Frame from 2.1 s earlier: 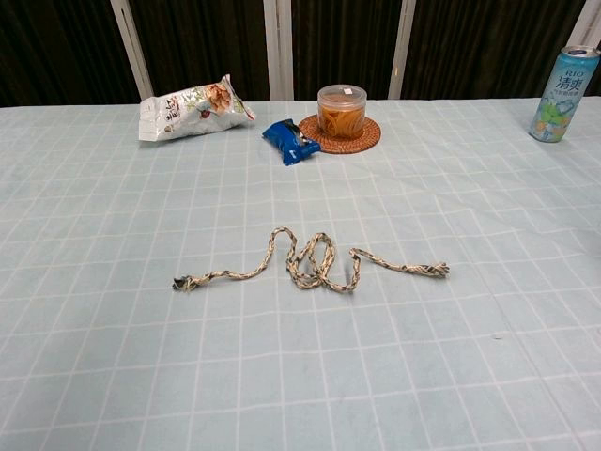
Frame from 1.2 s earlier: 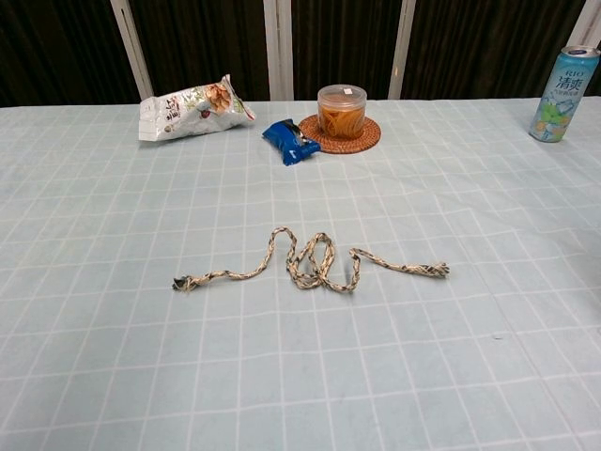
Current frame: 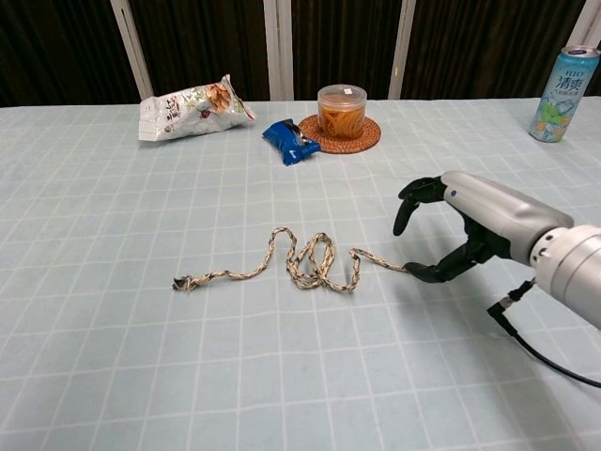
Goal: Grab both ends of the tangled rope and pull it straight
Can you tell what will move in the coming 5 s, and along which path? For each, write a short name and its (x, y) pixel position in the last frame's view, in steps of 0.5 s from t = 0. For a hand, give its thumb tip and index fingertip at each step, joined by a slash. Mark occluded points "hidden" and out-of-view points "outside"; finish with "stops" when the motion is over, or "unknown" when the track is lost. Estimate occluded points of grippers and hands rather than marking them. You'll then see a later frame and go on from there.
beige speckled braided rope: (311, 265) (311, 265) (311, 265) (311, 265) (312, 265) (312, 264) (313, 261) (317, 259) (322, 259) stops
left robot hand: outside outside outside outside outside outside outside (93, 249)/(106, 210) (162, 274)/(169, 246) (194, 285)/(198, 266) (204, 289)/(206, 275)
right robot hand: (406, 266)/(396, 234) (411, 274)/(413, 257) (410, 272)/(414, 261) (411, 269)/(414, 263) (413, 272)/(415, 267) (418, 268)/(419, 264) (424, 256)/(425, 251) (438, 242)/(439, 238) (450, 238)/(451, 233) (457, 235)/(459, 230) (459, 232)/(461, 227)

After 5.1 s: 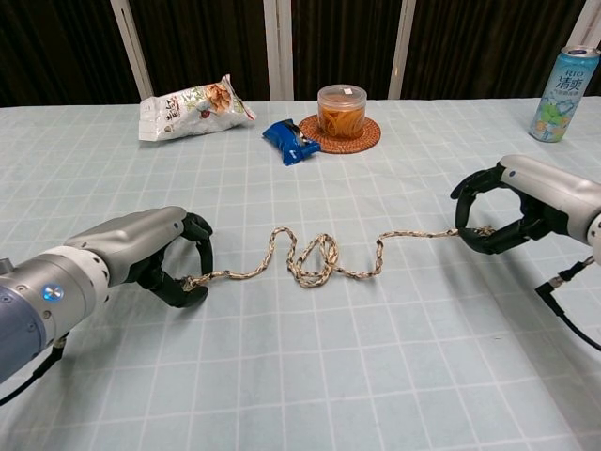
beige speckled braided rope: (326, 256) (325, 256) (325, 254) (327, 246) (321, 234) (313, 228) (312, 221) (312, 231) (312, 244) (309, 265) (308, 270)
left robot hand: (207, 289)/(208, 277) (205, 282)/(206, 278) (197, 267)/(199, 265) (162, 236)/(165, 233) (68, 191)/(72, 187) outside outside outside outside outside outside
right robot hand: (459, 231)/(461, 226) (457, 234)/(458, 230) (462, 235)/(463, 231) (495, 219)/(497, 214) outside outside outside outside outside outside outside

